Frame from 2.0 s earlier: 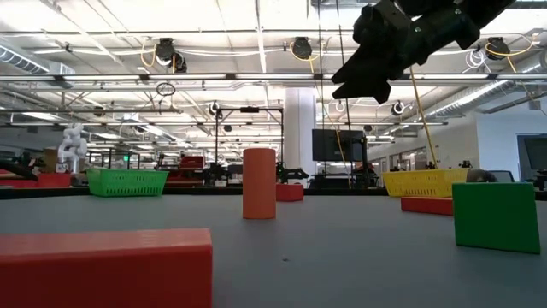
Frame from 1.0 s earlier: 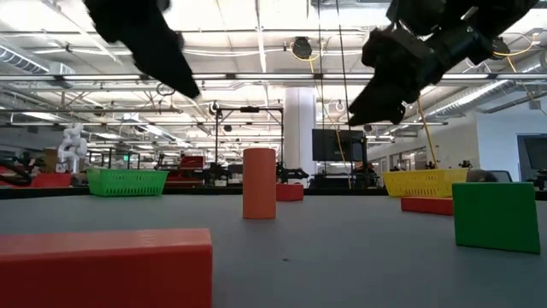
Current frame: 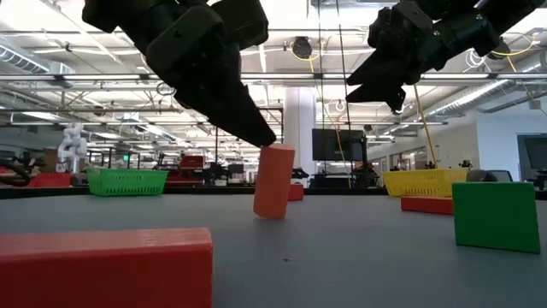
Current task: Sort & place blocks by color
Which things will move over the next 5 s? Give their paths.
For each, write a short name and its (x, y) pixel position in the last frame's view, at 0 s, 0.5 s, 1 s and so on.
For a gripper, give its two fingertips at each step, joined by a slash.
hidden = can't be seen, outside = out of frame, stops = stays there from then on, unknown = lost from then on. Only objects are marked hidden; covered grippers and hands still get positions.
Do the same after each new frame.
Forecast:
robot's left gripper: (269, 148)/(270, 142) (284, 170)/(287, 168) (279, 196)/(282, 203) (274, 194)/(276, 196) (185, 110)/(183, 101) outside outside outside outside (192, 75)/(191, 64) (248, 81)/(255, 71)
robot's right gripper: (347, 83)/(347, 99) (347, 83)/(347, 99) (348, 86)/(349, 102) (348, 86)/(349, 102) (362, 63)/(359, 81) (371, 38)/(365, 60) (368, 46)/(363, 68) (368, 46)/(363, 68) (364, 64)/(360, 84) (371, 91)/(368, 109) (379, 123)/(377, 129)

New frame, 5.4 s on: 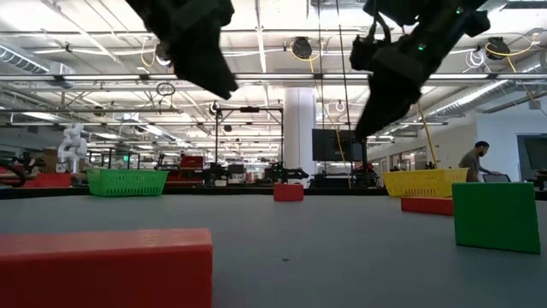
robot's left gripper: (228, 99)/(234, 91) (221, 95)/(225, 87) (244, 82)/(252, 74) (242, 109)/(253, 105) (245, 106)/(256, 102) (244, 106)/(256, 102) (248, 103)/(259, 99) stops
robot's right gripper: (357, 133)/(360, 138) (354, 136)/(356, 139) (350, 137)/(356, 138) (340, 134)/(349, 135) (347, 142)/(356, 141) (352, 146)/(361, 144) (378, 149)/(389, 146) (403, 151)/(415, 149) (419, 171)/(429, 168) (424, 183)/(435, 180) (424, 191)/(435, 188)

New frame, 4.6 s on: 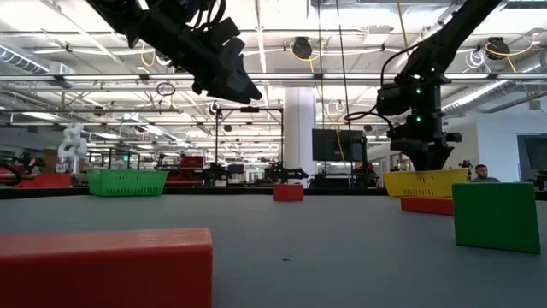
orange rectangular block: hidden hidden hidden hidden hidden hidden hidden hidden (396, 144) (360, 108) (326, 43)
robot's left gripper: (250, 102)/(260, 98) (250, 102)/(260, 98) (250, 102)/(260, 97) (251, 101)/(261, 97) (252, 100)/(262, 95) (251, 101)/(261, 97) (250, 102)/(260, 98) (250, 102)/(260, 98) (250, 102)/(260, 97) (271, 74)/(277, 64) (282, 41)/(286, 22)
robot's right gripper: (425, 183)/(436, 180) (423, 191)/(433, 188) (430, 197)/(438, 195) (430, 191)/(435, 189) (424, 164)/(425, 164) (426, 187)/(438, 183) (429, 198)/(440, 195) (430, 196)/(437, 193) (415, 164)/(423, 163) (365, 114)/(369, 119) (332, 38)/(330, 46)

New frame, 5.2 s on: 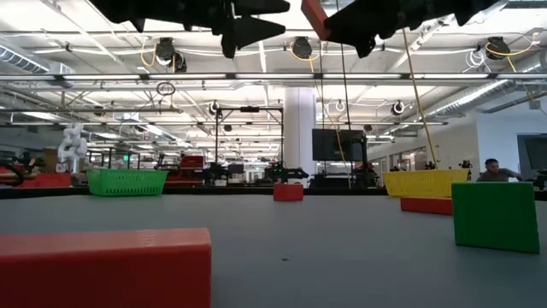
orange rectangular block: (316, 17) (309, 25) (301, 33) hidden hidden hidden hidden hidden hidden hidden hidden
robot's left gripper: (285, 29)/(288, 7) (302, 45)/(309, 21) (303, 35)/(310, 9) (304, 32)/(307, 20) (264, 30)/(264, 13) outside outside outside (87, 98)/(76, 58) (231, 79)/(241, 61) (257, 80)/(268, 65)
robot's right gripper: (325, 26)/(322, 35) (308, 29)/(305, 39) (308, 38)/(305, 46) (309, 40)/(307, 51) (317, 52)/(313, 63) (341, 54)/(335, 66) (342, 50)/(337, 63) (343, 52)/(338, 65) (329, 95)/(334, 102) (325, 129)/(333, 134) (315, 118)/(323, 125)

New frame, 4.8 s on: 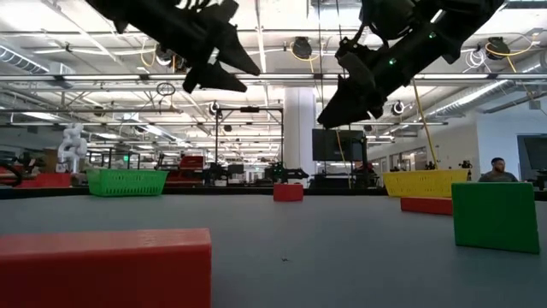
small red block: (288, 192) (288, 192) (288, 192) (288, 192) (288, 192) (288, 192) (289, 191) (296, 185) (339, 147) (399, 135) hidden
robot's left gripper: (248, 89)/(259, 74) (261, 76)/(269, 63) (252, 81)/(258, 69) (230, 56)/(234, 43) (228, 58)/(232, 47) (228, 59)/(231, 48) (227, 60)/(231, 49) (227, 60)/(231, 50) (226, 62)/(230, 51) (228, 60)/(231, 48) (230, 55)/(233, 42)
robot's right gripper: (319, 121)/(325, 127) (315, 132)/(324, 137) (288, 145)/(296, 148) (287, 179)/(295, 176) (289, 182)/(288, 165) (275, 173)/(286, 165) (274, 199)/(290, 194) (282, 201)/(295, 197) (322, 147)/(334, 141) (392, 141)/(408, 134) (414, 154)/(435, 145)

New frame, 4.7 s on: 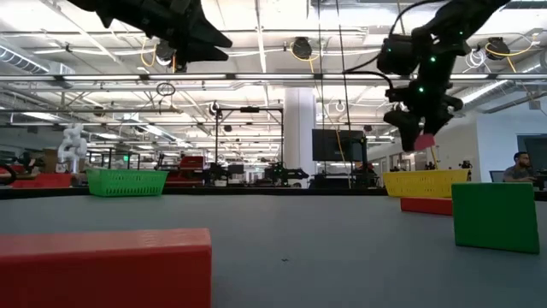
flat red block: (430, 206) (430, 206) (430, 206) (430, 206) (430, 206) (430, 206) (428, 203) (407, 174) (389, 138) (406, 145) hidden
robot's left gripper: (228, 58)/(231, 46) (230, 55)/(233, 43) (230, 55)/(233, 42) (230, 53)/(234, 40) stops
robot's right gripper: (407, 150)/(424, 143) (411, 154)/(434, 144) (377, 135)/(398, 140) (377, 118)/(394, 139) (411, 164)/(435, 182) (419, 198)/(445, 208) (426, 203)/(441, 207) (403, 166)/(411, 170) (387, 138)/(396, 136) (410, 157)/(420, 155) (404, 162)/(424, 158)

